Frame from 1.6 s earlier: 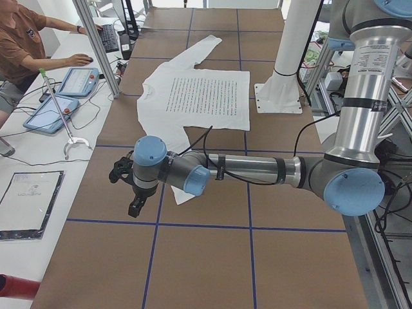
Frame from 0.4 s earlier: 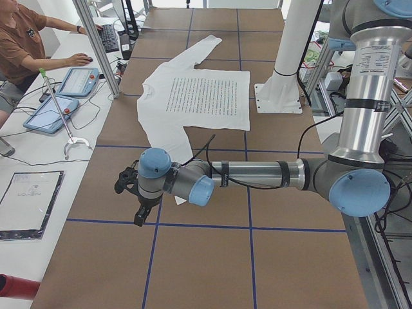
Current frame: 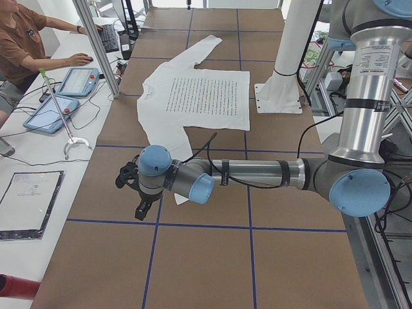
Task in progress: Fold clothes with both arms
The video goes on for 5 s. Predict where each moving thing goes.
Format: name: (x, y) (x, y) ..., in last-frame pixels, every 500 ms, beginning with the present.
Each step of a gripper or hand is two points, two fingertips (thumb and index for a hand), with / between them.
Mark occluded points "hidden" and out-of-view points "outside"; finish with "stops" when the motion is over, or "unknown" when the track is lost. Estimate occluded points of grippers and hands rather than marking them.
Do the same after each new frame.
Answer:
robot's right gripper: (189, 11)/(188, 6) (195, 22)/(195, 17) (203, 33)/(204, 29) (207, 36)/(209, 32) (209, 37)/(211, 33) (211, 38)/(212, 35) (213, 37)/(213, 37) (210, 36)/(210, 36) (196, 38)/(196, 38) (178, 53)/(178, 53) (174, 89)/(174, 89)

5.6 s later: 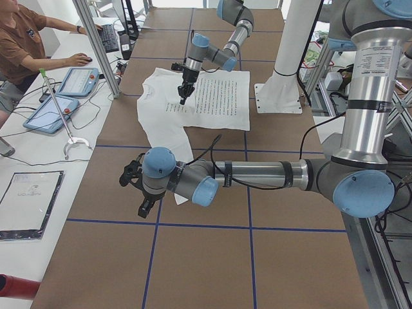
robot's left gripper: (146, 212)/(158, 191) (146, 212)/(158, 191) (150, 214)/(160, 193) (169, 210)/(174, 190) (180, 208)/(185, 190) (181, 206)/(186, 190) (179, 206)/(183, 192) (178, 206)/(182, 192) (179, 204)/(183, 191) (180, 195)/(181, 194) (177, 164)/(178, 163)
robot's right gripper: (182, 106)/(182, 106) (179, 107)/(181, 107) (174, 102)/(182, 101) (173, 79)/(182, 79) (176, 62)/(184, 62) (179, 60)/(186, 59) stops

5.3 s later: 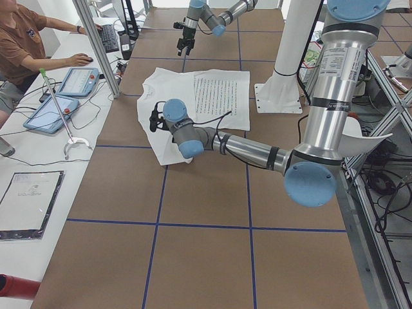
white long-sleeve printed shirt: (190, 105) (192, 101) (192, 97) stops
robot's left gripper: (176, 127)/(176, 127) (167, 70)/(167, 69) (172, 49)/(172, 49) (179, 57)/(179, 57) (186, 58)/(185, 50) (192, 64)/(190, 53) (186, 78)/(185, 67) (180, 86)/(180, 75) (180, 90)/(180, 75) stops
robot's right gripper: (179, 56)/(187, 56) (181, 54)/(188, 52) (184, 50)/(190, 48) (185, 49)/(190, 46) (185, 49)/(191, 46) (190, 55)/(196, 53) (207, 71)/(214, 69) (228, 77)/(235, 73) (242, 75)/(249, 71) (246, 75)/(252, 71) (247, 75)/(251, 72)

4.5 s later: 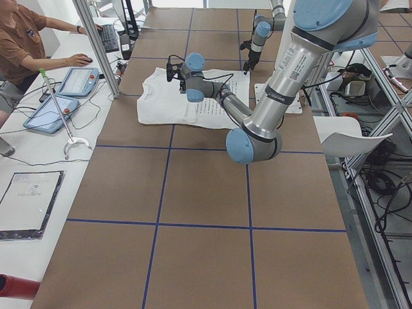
robot's left gripper: (180, 90)/(179, 75) (180, 90)/(179, 75) (181, 94)/(180, 79) (200, 108)/(198, 94) (232, 123)/(228, 110) (243, 129)/(238, 117) (247, 131)/(242, 121) (249, 132)/(244, 122) (249, 130)/(246, 125) (253, 120)/(253, 119) (260, 114)/(259, 113)

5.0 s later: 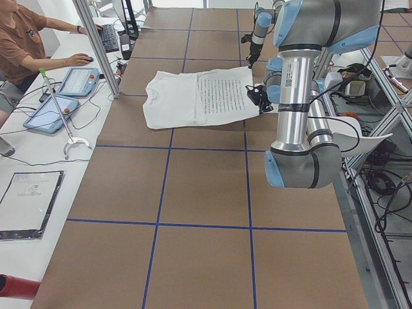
white long-sleeve printed shirt: (200, 98) (191, 98) (183, 99) (178, 98) (174, 98) (173, 98) stops
human hand on the right: (95, 32)/(102, 29) (95, 32)/(102, 29) (95, 32)/(102, 29) (95, 32)/(102, 29) (95, 32)/(102, 29) (95, 32)/(102, 29) (95, 33)/(102, 30) (96, 37)/(103, 34) (96, 41)/(103, 38) stops
robot's left gripper: (260, 113)/(259, 113) (243, 100)/(243, 100) (198, 104)/(198, 104) (171, 112)/(171, 112) (159, 116)/(159, 115) (153, 122)/(153, 121) (152, 124)/(152, 124) (153, 125)/(153, 124) (153, 126)/(152, 122) (154, 130)/(153, 125) (155, 131)/(154, 126)
robot's right gripper: (249, 69)/(250, 69) (236, 63)/(236, 63) (206, 60)/(206, 60) (180, 57)/(180, 56) (164, 61)/(164, 61) (160, 66)/(160, 66) (160, 69)/(160, 68) (162, 71)/(162, 71) (161, 72)/(166, 69) (185, 71)/(193, 67) (194, 73)/(203, 71)

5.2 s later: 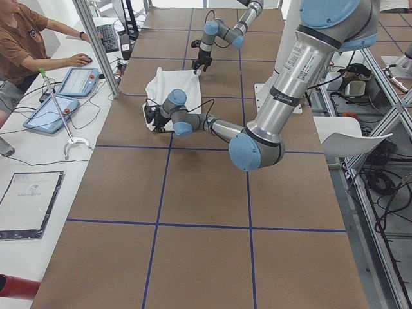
white long-sleeve printed shirt: (173, 100) (173, 100) (181, 97) (196, 91) (211, 85) (216, 84) (216, 84) (216, 84) (211, 86) (206, 89) (197, 94)
robot's left gripper: (154, 131)/(154, 126) (154, 129)/(153, 125) (154, 129)/(153, 124) (156, 120)/(156, 115) (181, 104)/(180, 99) (203, 105)/(201, 99) (213, 113)/(209, 106) (218, 115)/(214, 108) (213, 114)/(212, 113) (183, 111)/(183, 110) (157, 107)/(157, 106)
robot's right gripper: (195, 74)/(204, 72) (201, 75)/(202, 75) (204, 73)/(204, 73) (229, 69)/(229, 69) (259, 68)/(260, 68) (247, 68)/(254, 62) (213, 64)/(224, 61) (204, 64)/(214, 61) stops

